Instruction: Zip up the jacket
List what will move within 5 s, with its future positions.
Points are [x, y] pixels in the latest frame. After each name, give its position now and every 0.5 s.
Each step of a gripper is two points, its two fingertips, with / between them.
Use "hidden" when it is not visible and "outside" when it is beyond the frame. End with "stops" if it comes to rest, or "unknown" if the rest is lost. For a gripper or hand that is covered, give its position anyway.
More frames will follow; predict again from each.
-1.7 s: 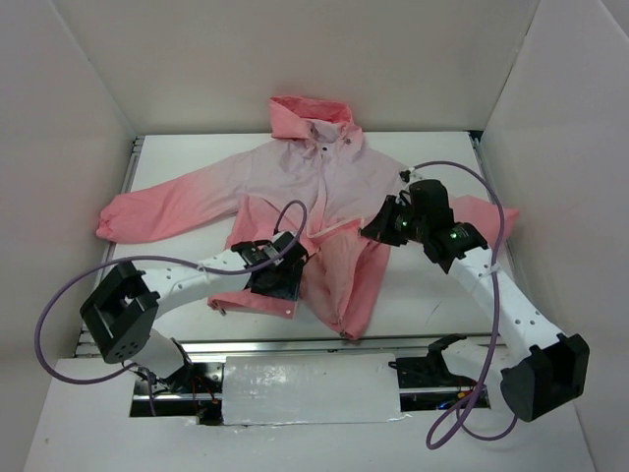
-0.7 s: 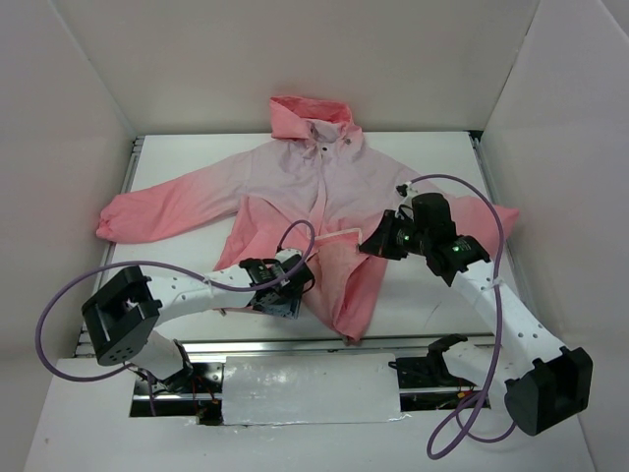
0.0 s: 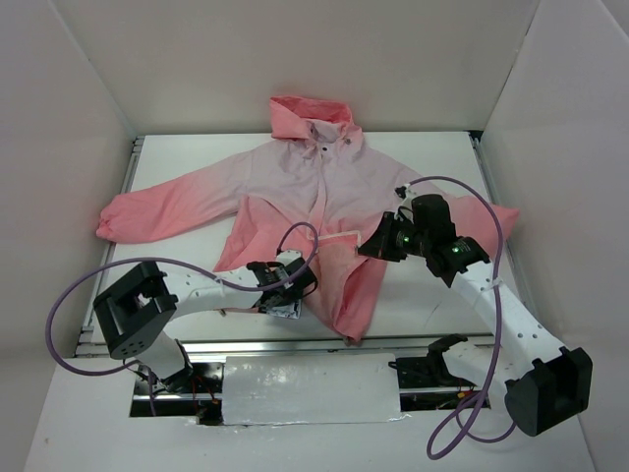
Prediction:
pink ombre hooded jacket: [313, 209] [313, 210] [314, 213] [316, 217] [316, 220] [316, 222] [316, 211] [316, 210] [316, 219] [317, 222] [317, 202]
robot's left gripper: [273, 309]/[294, 313] [288, 313]/[288, 313] [295, 298]/[295, 298] [303, 266]/[303, 266] [290, 308]/[290, 308] [282, 337]/[282, 337] [277, 256]/[277, 256] [288, 331]/[288, 331] [290, 339]/[290, 339] [288, 310]/[288, 310] [285, 250]/[285, 250]
robot's right gripper: [360, 250]/[362, 251] [361, 250]/[362, 250] [354, 261]/[355, 261] [329, 284]/[330, 284] [334, 279]/[335, 279] [330, 330]/[331, 331] [313, 235]/[314, 235] [329, 238]/[330, 239] [322, 297]/[324, 298] [326, 336]/[328, 337] [305, 273]/[307, 274]

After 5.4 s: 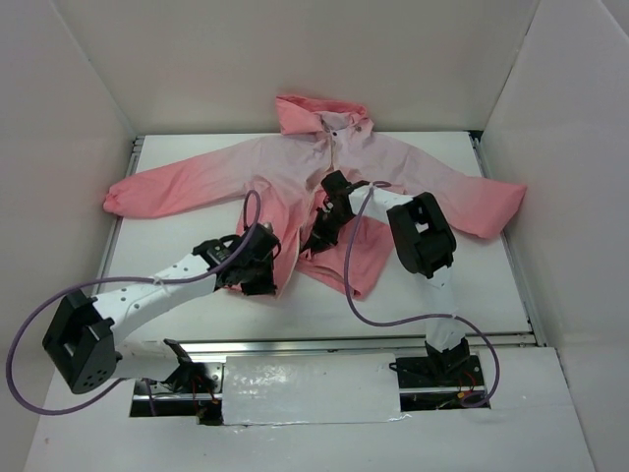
pink ombre hooded jacket: [316, 194] [316, 201] [316, 204] [316, 204] [316, 204] [316, 204] [316, 204] [317, 204] [318, 207] [319, 210] [320, 217]
robot's left gripper: [273, 292]/[273, 292] [271, 334]/[284, 334] [281, 307]/[297, 307] [278, 320]/[295, 321] [276, 325]/[293, 326] [278, 326]/[297, 328] [280, 327]/[298, 329] [289, 334]/[291, 334] [291, 319]/[293, 319] [306, 275]/[307, 275] [312, 272]/[314, 272]
robot's right gripper: [304, 253]/[305, 253] [308, 258]/[308, 259] [308, 259]/[309, 259] [308, 259]/[309, 260] [308, 260]/[309, 260] [308, 261]/[309, 261] [308, 261]/[309, 262] [309, 263]/[310, 264] [320, 279]/[321, 280] [322, 281]/[323, 281] [324, 288]/[324, 288]

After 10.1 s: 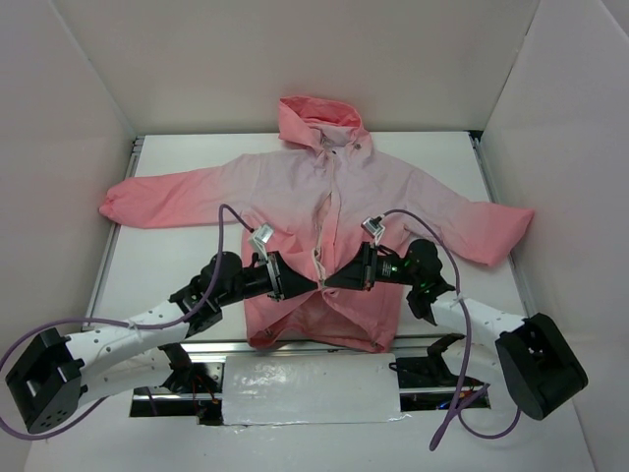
robot's left gripper: [315, 284]/[316, 284] [312, 288]/[313, 289] [315, 301]/[316, 301] [316, 308]/[317, 309] stops
robot's right gripper: [324, 281]/[324, 281] [323, 280]/[323, 280] [326, 284]/[328, 285] [334, 267]/[343, 270] [320, 322]/[331, 334] [311, 314]/[320, 325] [316, 313]/[321, 320] [319, 317]/[322, 322] [321, 315]/[324, 319] stops

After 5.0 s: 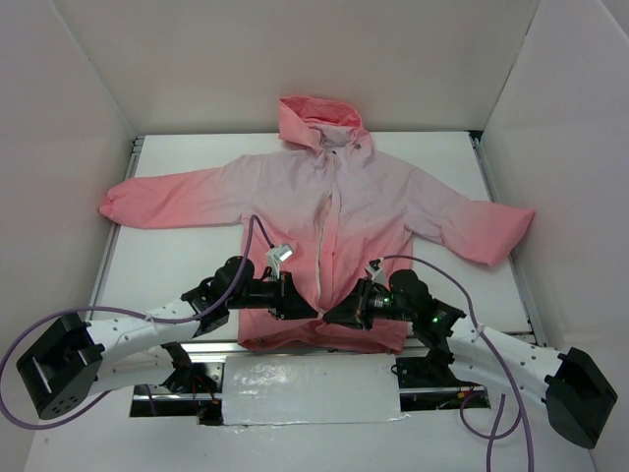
robot's left gripper: [316, 312]/[317, 313] [316, 313]/[317, 314] [316, 316]/[317, 316] [316, 316]/[317, 316] [319, 316]/[320, 316] [320, 316]/[321, 316] [321, 315]/[322, 315] [322, 313]/[322, 314] [319, 309]/[320, 309] [314, 314]/[315, 315] [295, 315]/[296, 316]
robot's right gripper: [323, 316]/[324, 316] [322, 316]/[322, 316] [317, 295]/[317, 295] [330, 302]/[337, 309] [325, 305]/[329, 308] [324, 305]/[326, 306] [324, 307]/[325, 307] [325, 304]/[325, 304] [318, 281]/[318, 281] [311, 254]/[311, 254] [321, 195]/[321, 195]

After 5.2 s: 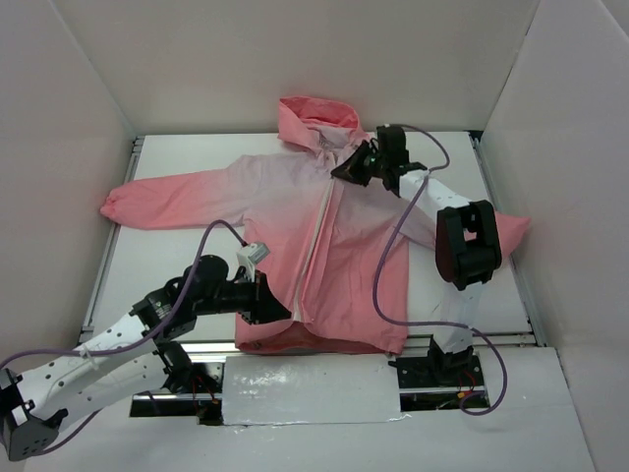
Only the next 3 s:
pink ombre hooded jacket: [319, 226] [330, 225] [345, 220] [352, 222] stops
robot's left gripper: [289, 314]/[290, 315] [279, 320]/[280, 320] [275, 315]/[276, 315] [267, 311]/[268, 311] [226, 255]/[262, 242] [170, 183]/[209, 162] [112, 241]/[155, 220]
robot's right gripper: [333, 171]/[333, 171] [355, 121]/[355, 121] [378, 86]/[378, 86] [399, 77]/[399, 77] [429, 45]/[443, 68] [453, 201]/[486, 205] [458, 261]/[495, 270]

